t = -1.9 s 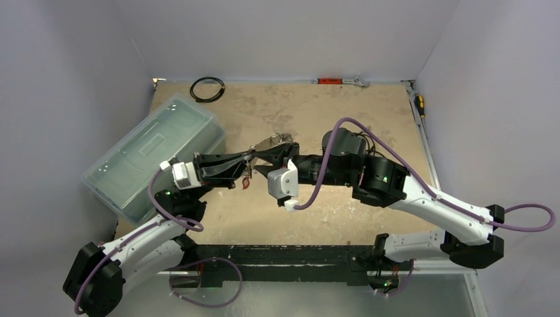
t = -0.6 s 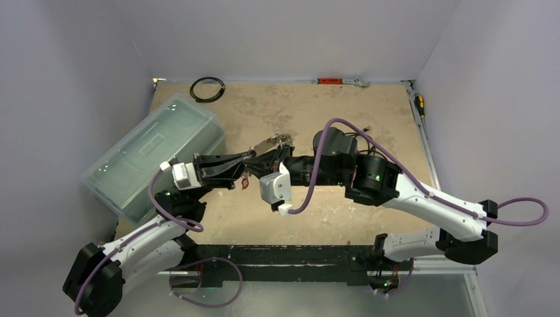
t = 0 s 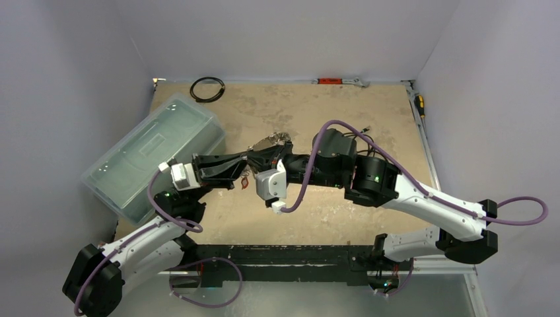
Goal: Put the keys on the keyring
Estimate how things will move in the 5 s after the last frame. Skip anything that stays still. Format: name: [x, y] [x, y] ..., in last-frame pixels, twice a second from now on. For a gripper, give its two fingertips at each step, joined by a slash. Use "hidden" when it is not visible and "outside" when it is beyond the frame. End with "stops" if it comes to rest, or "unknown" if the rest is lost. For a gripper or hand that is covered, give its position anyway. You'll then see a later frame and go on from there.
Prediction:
small silver key: hidden hidden hidden hidden hidden hidden hidden hidden hidden [262, 203] [256, 230]
robot's right gripper: [247, 156]/[247, 153] [246, 157]/[246, 154] [236, 161]/[235, 156] [213, 181]/[209, 170] [240, 165]/[241, 146] [242, 176]/[240, 162] [246, 167]/[244, 156] [253, 156]/[252, 147] [246, 156]/[245, 147] [246, 155]/[245, 143] [267, 160]/[270, 148]

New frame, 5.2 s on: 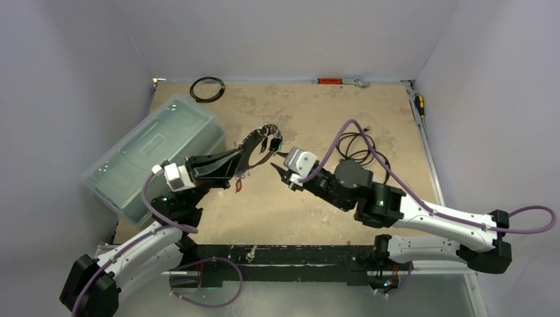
large metal keyring with tagged keys: [259, 147] [270, 147] [271, 156] [272, 161] [273, 164] [273, 165] [273, 168] stops
robot's left gripper: [243, 146]/[244, 147] [259, 142]/[260, 143] [267, 152]/[268, 153] [268, 158]/[268, 160] [267, 160]/[268, 162] [270, 162]/[270, 163] [272, 162]/[273, 163] stops
robot's right gripper: [272, 161]/[277, 152] [285, 149]/[290, 136] [274, 153]/[277, 130] [275, 161]/[276, 142] [270, 162]/[269, 152] [271, 162]/[271, 162] [271, 165]/[271, 160] [272, 168]/[272, 159] [272, 169]/[272, 163] [274, 171]/[273, 165] [274, 168]/[275, 152]

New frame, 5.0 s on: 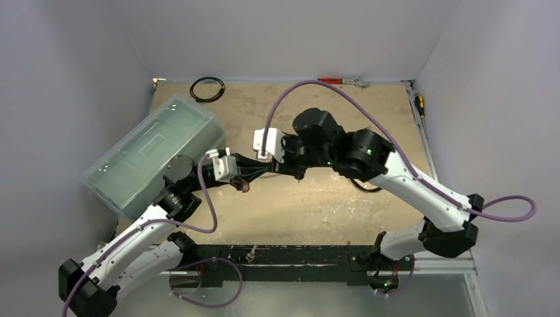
large metal keyring with tagged keys: [272, 170] [272, 169] [275, 170] [274, 178] [274, 185] [275, 190] [276, 191] [277, 183] [278, 176] stops
robot's left gripper: [275, 164]/[275, 165] [275, 160]/[276, 162] [273, 162]/[274, 164] [275, 173]/[275, 175] [278, 182]/[277, 184] [278, 186]/[277, 187] [278, 186]/[278, 188] [280, 178]/[280, 179] [279, 168]/[280, 169] stops
robot's right gripper: [273, 167]/[275, 151] [249, 167]/[250, 149] [272, 164]/[275, 146] [280, 175]/[280, 164] [280, 181]/[280, 170] [280, 180]/[279, 171] [271, 179]/[270, 172] [284, 152]/[291, 127] [282, 177]/[284, 153] [279, 176]/[280, 158] [279, 171]/[279, 165]

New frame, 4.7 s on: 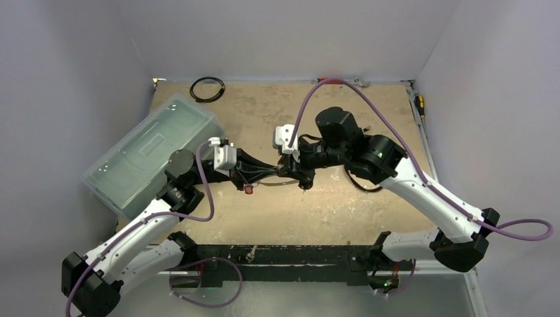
large metal keyring with tagged keys: [278, 176] [277, 177] [278, 177] [278, 178] [270, 180] [280, 210] stops
robot's left gripper: [278, 169]/[278, 170] [278, 168]/[278, 170] [278, 169]/[279, 171] [279, 165]/[280, 173] [265, 153]/[271, 174] [261, 158]/[267, 183] [259, 164]/[270, 173] [262, 182]/[270, 183] [242, 164]/[250, 164] [232, 157]/[240, 158] [232, 155]/[240, 155]
robot's right gripper: [278, 173]/[279, 162] [278, 174]/[278, 165] [277, 173]/[276, 168] [278, 174]/[278, 170] [272, 172]/[273, 169] [282, 144]/[282, 144] [295, 156]/[299, 153] [290, 174]/[303, 167] [276, 194]/[284, 187] [275, 192]/[280, 188] [279, 192]/[280, 191]

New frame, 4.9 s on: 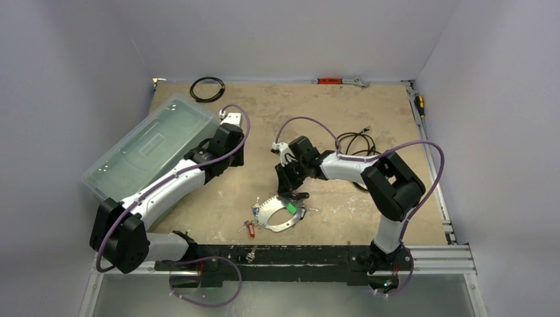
large metal keyring with tagged keys: [280, 211] [279, 211] [276, 195] [277, 187] stops
robot's left gripper: [232, 155]/[240, 156] [234, 155]/[241, 156] [246, 144]/[257, 151] [266, 153]/[275, 173] [278, 161]/[281, 179] [284, 169]/[286, 181] [284, 172]/[285, 177] [283, 168]/[284, 177] [281, 167]/[282, 180] [284, 172]/[284, 175] [284, 175]/[284, 177]
robot's right gripper: [279, 192]/[281, 191] [279, 190]/[279, 190] [283, 173]/[283, 173] [284, 166]/[284, 166] [285, 167]/[285, 167] [283, 171]/[283, 171] [283, 172]/[283, 172] [282, 170]/[282, 170] [281, 169]/[281, 169] [280, 171]/[280, 171] [282, 172]/[290, 152]

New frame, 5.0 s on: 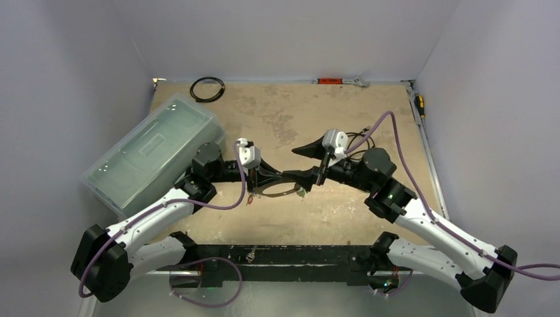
large metal keyring with tagged keys: [277, 187] [276, 187] [274, 190] [274, 192] [273, 185] [274, 185] [275, 187] [280, 172] [286, 170] [287, 166] [291, 172]
robot's left gripper: [284, 175]/[284, 177] [282, 178]/[282, 179] [281, 180]/[281, 181] [280, 183]/[280, 185] [280, 178]/[280, 179] [282, 178]/[282, 179] [281, 155]/[283, 185] [253, 136]/[271, 155] [255, 157]/[268, 182] [268, 155]/[275, 183] [283, 168]/[283, 170]
robot's right gripper: [283, 171]/[291, 150] [283, 181]/[286, 168] [279, 180]/[280, 175] [280, 186]/[281, 173] [283, 193]/[285, 179] [282, 188]/[283, 180] [283, 184]/[283, 182] [290, 171]/[291, 168] [297, 175]/[298, 172] stops

